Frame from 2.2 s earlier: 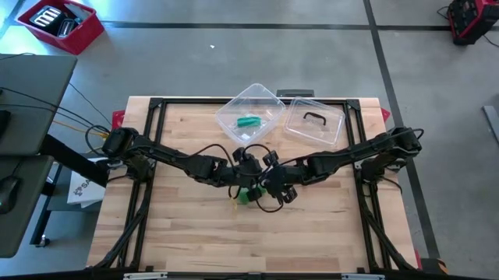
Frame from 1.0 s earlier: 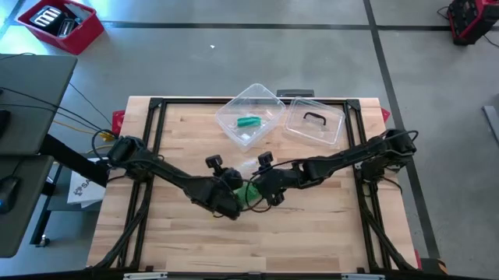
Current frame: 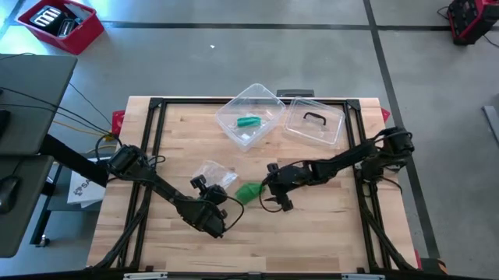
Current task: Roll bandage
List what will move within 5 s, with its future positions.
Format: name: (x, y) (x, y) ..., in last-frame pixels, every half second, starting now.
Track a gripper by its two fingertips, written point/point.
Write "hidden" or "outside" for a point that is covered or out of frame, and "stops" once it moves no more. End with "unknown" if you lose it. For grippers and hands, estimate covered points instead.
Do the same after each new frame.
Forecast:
clear plastic bag: (215, 176) (214, 178) (219, 182) (225, 184) (229, 184) (230, 184) (228, 184) (230, 183) (233, 182) (235, 184) (235, 187)
robot's left gripper: (218, 187)/(218, 187) (218, 190)/(218, 190) (219, 192)/(219, 192) (232, 197)/(232, 197) (235, 198)/(235, 198) (235, 192)/(235, 192) (237, 193)/(237, 193) (239, 195)/(239, 195) (247, 192)/(247, 192) (247, 191)/(247, 191) (251, 191)/(251, 191)
robot's right gripper: (264, 200)/(260, 188) (260, 198)/(255, 187) (255, 192)/(255, 191) (255, 198)/(255, 197) (259, 194)/(258, 193) (255, 189)/(255, 189) (258, 192)/(258, 191) (260, 192)/(260, 191) (260, 190)/(260, 189) (252, 188)/(252, 188) (250, 192)/(250, 191)

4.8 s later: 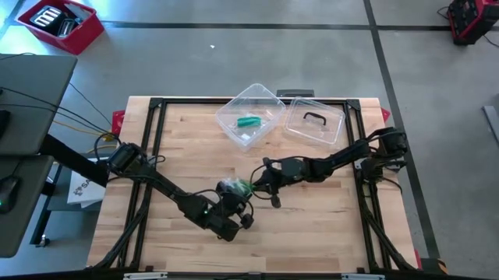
green bandage roll: (240, 187) (242, 191) (242, 187) (242, 183) (242, 184) (239, 180) (238, 178) (244, 187) (249, 196) (253, 197) (258, 194)
clear plastic bag: (235, 187) (235, 187) (236, 184) (236, 179) (236, 175) (235, 173) (236, 176) (240, 184) (245, 191) (249, 191) (254, 189)
robot's left gripper: (252, 194)/(252, 194) (249, 194)/(249, 194) (251, 194)/(251, 194) (249, 192)/(249, 192) (249, 183)/(249, 183) (250, 183)/(250, 183) (250, 186)/(250, 186) (251, 196)/(251, 196) (251, 197)/(251, 197) (252, 200)/(252, 200) (256, 194)/(256, 194)
robot's right gripper: (249, 188)/(249, 188) (251, 196)/(250, 196) (250, 189)/(250, 189) (255, 186)/(255, 185) (253, 190)/(253, 190) (247, 181)/(247, 180) (244, 177)/(244, 173) (247, 189)/(246, 179) (256, 196)/(256, 186) (272, 206)/(269, 196) (271, 220)/(268, 209)

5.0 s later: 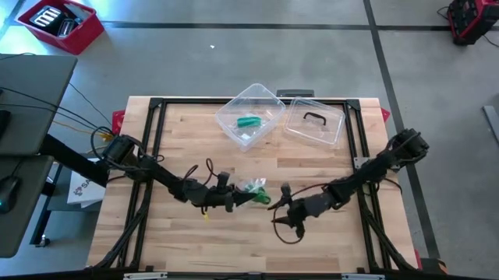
green bandage roll: (258, 194) (255, 186) (258, 191) (262, 203) (262, 197) (261, 191) (264, 193) (264, 194) (262, 200) (264, 198) (266, 205)
clear plastic bag: (254, 189) (251, 182) (254, 187) (260, 199) (262, 195) (263, 191) (265, 193) (265, 194) (262, 200) (264, 198) (266, 204)
robot's left gripper: (256, 194)/(256, 194) (260, 191)/(260, 191) (259, 193)/(259, 193) (261, 202)/(261, 202) (263, 203)/(263, 203) (272, 208)/(272, 208) (274, 211)/(274, 211) (273, 218)/(273, 218) (272, 219)/(272, 219) (273, 211)/(273, 211) (271, 214)/(271, 214)
robot's right gripper: (271, 220)/(268, 209) (262, 203)/(261, 193) (271, 220)/(267, 211) (278, 214)/(275, 205) (277, 215)/(276, 212) (263, 206)/(263, 205) (272, 208)/(272, 208) (269, 206)/(269, 206) (269, 200)/(269, 200) (275, 222)/(273, 214) (282, 222)/(279, 214)

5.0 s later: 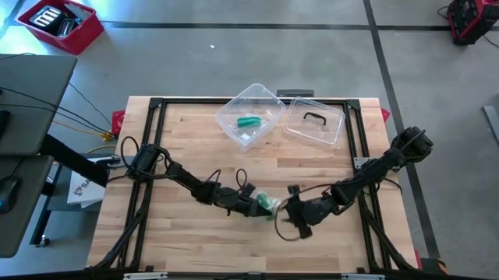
green bandage roll: (266, 205) (264, 205) (274, 204) hidden hidden (306, 197) (306, 198) (303, 197) (301, 193) (304, 192) (306, 192)
clear plastic bag: (266, 204) (262, 206) (273, 205) hidden hidden (306, 198) (306, 199) (301, 198) (297, 193) (301, 192) (305, 191)
robot's left gripper: (271, 214)/(271, 214) (271, 216)/(271, 216) (272, 216)/(272, 216) (261, 192)/(262, 196) (275, 208)/(275, 212) (284, 208)/(285, 212) (301, 200)/(301, 201) (296, 205)/(296, 205) (287, 196)/(287, 196) (281, 181)/(283, 188) (281, 190)/(284, 196)
robot's right gripper: (282, 222)/(279, 214) (272, 206)/(272, 199) (278, 203)/(278, 203) (292, 197)/(292, 197) (288, 195)/(288, 195) (309, 188)/(309, 188) (315, 193)/(315, 184) (310, 195)/(310, 193) (302, 176)/(302, 176) (296, 188)/(296, 188) (315, 174)/(315, 174)

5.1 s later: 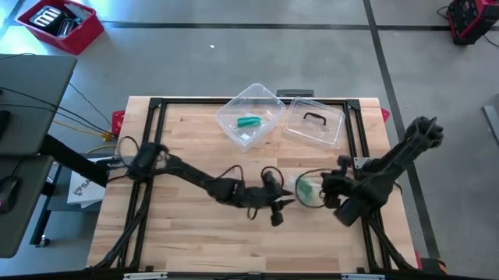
green bandage roll: (306, 191) (303, 191) (300, 191) (297, 191) (295, 191) (293, 191) (300, 197) (305, 202) (295, 205) (288, 204) (286, 199)
clear plastic bag: (306, 191) (303, 191) (300, 191) (298, 191) (296, 191) (295, 191) (300, 196) (304, 201) (297, 204) (291, 204) (290, 199)
robot's left gripper: (292, 193)/(294, 199) (295, 197)/(295, 198) (288, 200)/(288, 200) (288, 200)/(289, 200) (287, 202)/(288, 203) (283, 187)/(285, 194) (294, 187)/(294, 188) (302, 204)/(302, 204) (294, 208)/(294, 212) (295, 198)/(296, 205) (301, 187)/(301, 201)
robot's right gripper: (320, 173)/(320, 173) (320, 188)/(321, 182) (313, 195)/(313, 188) (308, 192)/(309, 187) (306, 185)/(306, 184) (307, 187)/(307, 187) (307, 191)/(307, 191) (302, 199)/(302, 199) (305, 202)/(305, 202) (305, 202)/(305, 202) (299, 199)/(299, 198)

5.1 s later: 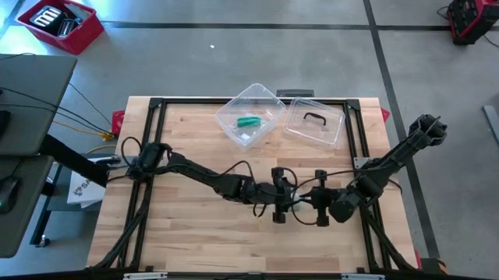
robot's left gripper: (299, 188)/(300, 201) (293, 196)/(293, 197) (291, 199)/(291, 199) (292, 199)/(292, 199) (291, 199)/(291, 199) (291, 199)/(291, 199) (291, 199)/(291, 199) (291, 199)/(291, 199) (291, 199)/(291, 199) (290, 198)/(290, 199) (298, 193)/(298, 202)
robot's right gripper: (299, 199)/(299, 198) (299, 201)/(299, 199) (305, 205)/(304, 198) (296, 203)/(296, 201) (300, 202)/(299, 195) (300, 202)/(300, 198) (296, 200)/(296, 199) (290, 206)/(289, 198) (303, 203)/(302, 194) (299, 198)/(299, 197) (299, 196)/(299, 196)

